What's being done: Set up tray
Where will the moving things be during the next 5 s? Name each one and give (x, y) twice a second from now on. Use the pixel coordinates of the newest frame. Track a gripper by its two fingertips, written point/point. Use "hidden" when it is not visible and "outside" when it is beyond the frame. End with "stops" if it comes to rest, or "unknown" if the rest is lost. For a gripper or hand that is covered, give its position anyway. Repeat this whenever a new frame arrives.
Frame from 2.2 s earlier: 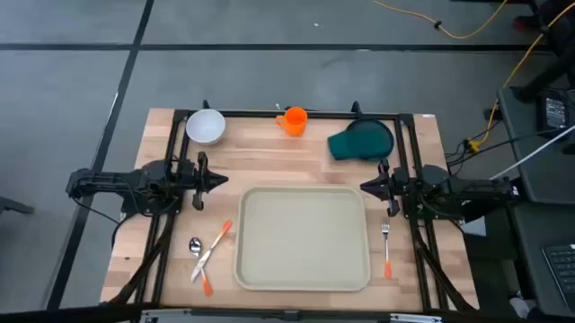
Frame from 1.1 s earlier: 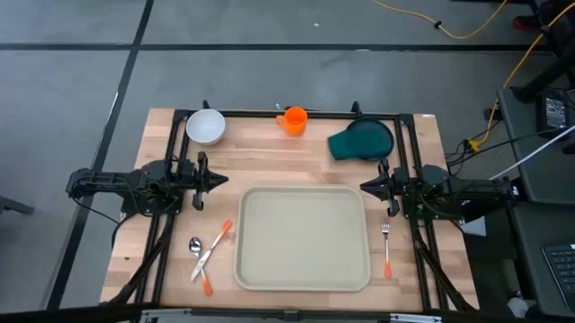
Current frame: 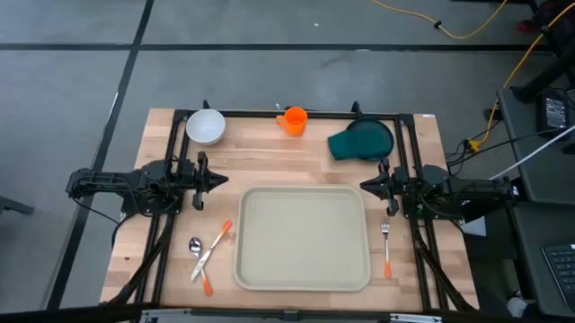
robot's left gripper: (229, 179)/(229, 180) (221, 171)/(221, 171) (206, 159)/(206, 159) (198, 142)/(198, 142) (202, 133)/(202, 133) (221, 126)/(221, 126) (213, 130)/(213, 130) (221, 135)/(221, 135) (235, 125)/(236, 125) (240, 121)/(240, 121) (241, 120)/(241, 120)
robot's right gripper: (361, 187)/(360, 184) (366, 181)/(365, 178) (374, 166)/(373, 165) (381, 155)/(380, 154) (389, 138)/(389, 138) (364, 134)/(364, 134) (345, 141)/(346, 141) (344, 139)/(344, 139) (333, 142)/(333, 142) (341, 140)/(341, 140) (338, 152)/(338, 152)

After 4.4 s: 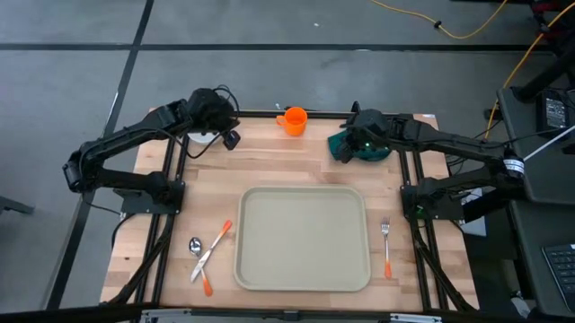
robot's left gripper: (239, 122)/(239, 122) (241, 120)/(241, 120) (243, 120)/(243, 120) (261, 114)/(261, 114) (271, 109)/(273, 115) (269, 112)/(271, 122) (275, 105)/(277, 115) (278, 110)/(278, 120) (281, 114)/(280, 123) (281, 116)/(281, 124) (280, 120)/(280, 121)
robot's right gripper: (341, 140)/(341, 140) (338, 149)/(338, 148) (332, 152)/(332, 152) (315, 149)/(315, 149) (311, 149)/(311, 149) (327, 137)/(327, 136) stops

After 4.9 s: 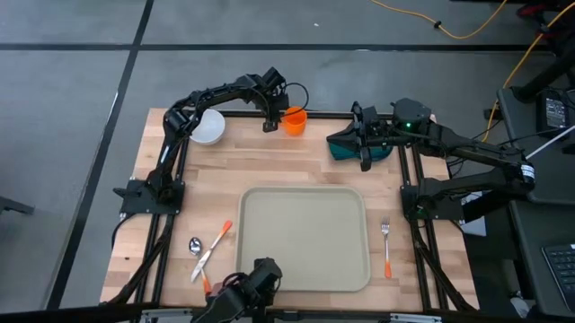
orange mug: (293, 120) (287, 134) (282, 148) (270, 182) (261, 196) stops
robot's left gripper: (281, 119)/(281, 121) (273, 115)/(273, 116) (267, 146)/(267, 148) (255, 179)/(255, 180) (248, 193)/(247, 195) (245, 193)/(245, 195) (242, 192)/(242, 196) (245, 188)/(245, 192) (245, 185)/(244, 193) (242, 186)/(240, 195) (233, 181)/(232, 190)

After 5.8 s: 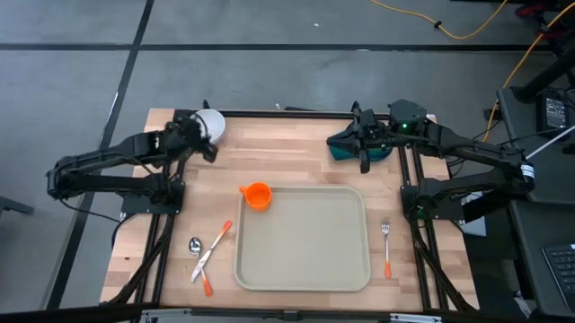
robot's left gripper: (201, 131)/(210, 135) (191, 123)/(201, 123) (185, 108)/(194, 106) (182, 118)/(197, 116) (182, 122)/(196, 120) (197, 133)/(209, 129) (200, 138)/(211, 131) (202, 139)/(208, 128) (203, 142)/(209, 131) (197, 148)/(204, 137) (243, 112)/(251, 104)

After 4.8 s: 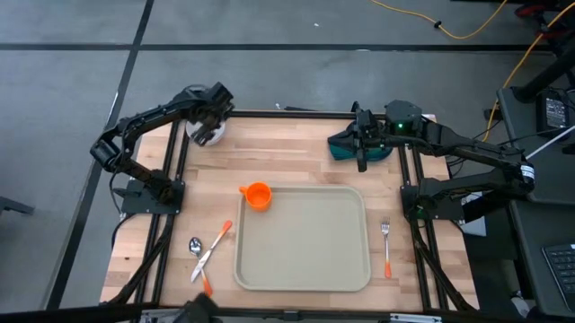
robot's left gripper: (217, 132)/(226, 122) (272, 90)/(279, 89) (286, 86)/(290, 93) (296, 121)/(303, 124) (310, 135)/(316, 130) (308, 136)/(315, 132) (304, 107)/(309, 112) (287, 110)/(292, 123) (280, 129)/(280, 130) (254, 123)/(254, 124) (243, 135)/(243, 135)
robot's right gripper: (329, 142)/(329, 142) (331, 142)/(331, 141) (333, 139)/(333, 139) (330, 142)/(330, 141) (328, 142)/(328, 142) (328, 142)/(328, 142) (333, 150)/(333, 150) (324, 166)/(325, 165) (323, 172)/(323, 172) (323, 170)/(323, 170) (338, 165)/(338, 165)

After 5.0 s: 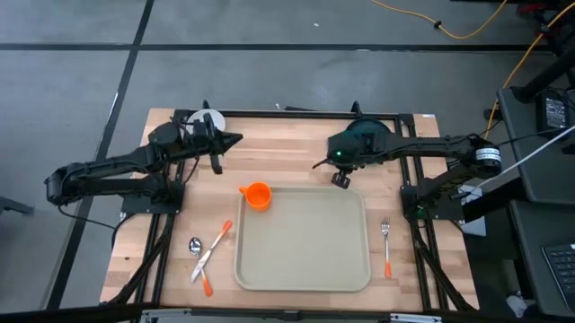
robot's right gripper: (338, 165)/(338, 165) (334, 176)/(336, 171) (333, 175)/(337, 166) (327, 173)/(330, 164) (337, 165)/(341, 155) (338, 160)/(342, 151) (335, 164)/(345, 149) (338, 175)/(343, 158) (336, 179)/(340, 161) stops

